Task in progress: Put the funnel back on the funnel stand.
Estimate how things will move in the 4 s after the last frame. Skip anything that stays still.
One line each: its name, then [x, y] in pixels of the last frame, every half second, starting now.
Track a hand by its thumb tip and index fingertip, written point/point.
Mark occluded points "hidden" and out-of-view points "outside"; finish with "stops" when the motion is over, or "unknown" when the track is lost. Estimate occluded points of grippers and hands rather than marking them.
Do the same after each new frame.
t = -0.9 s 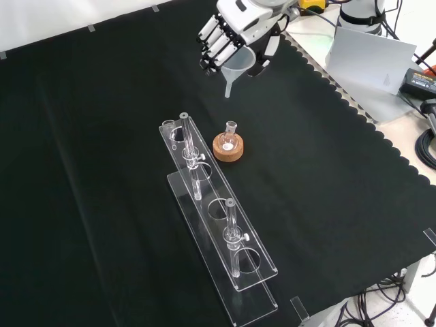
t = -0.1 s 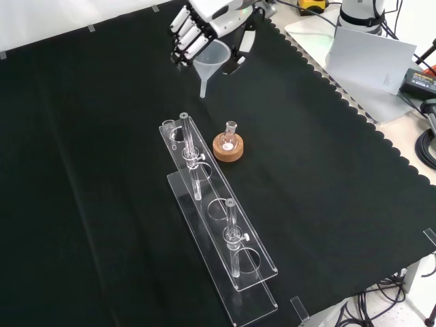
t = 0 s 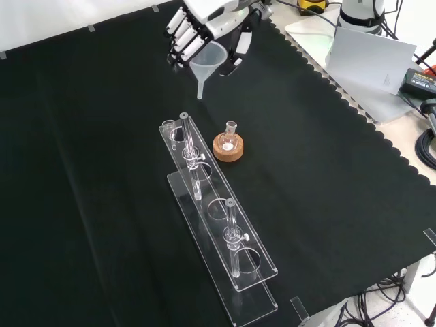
translucent plastic funnel: [206, 63] [198, 65] [181, 92] [177, 106] [178, 112] [177, 119] [174, 123] stops
white five-fingered robot hand: [222, 75]/[176, 69] [214, 77]/[168, 71] [199, 102]/[153, 102] [195, 115]/[150, 117] [196, 120]/[151, 124] [195, 127]/[151, 132] [199, 125]/[146, 131] [206, 114]/[146, 117] [219, 88]/[155, 85]

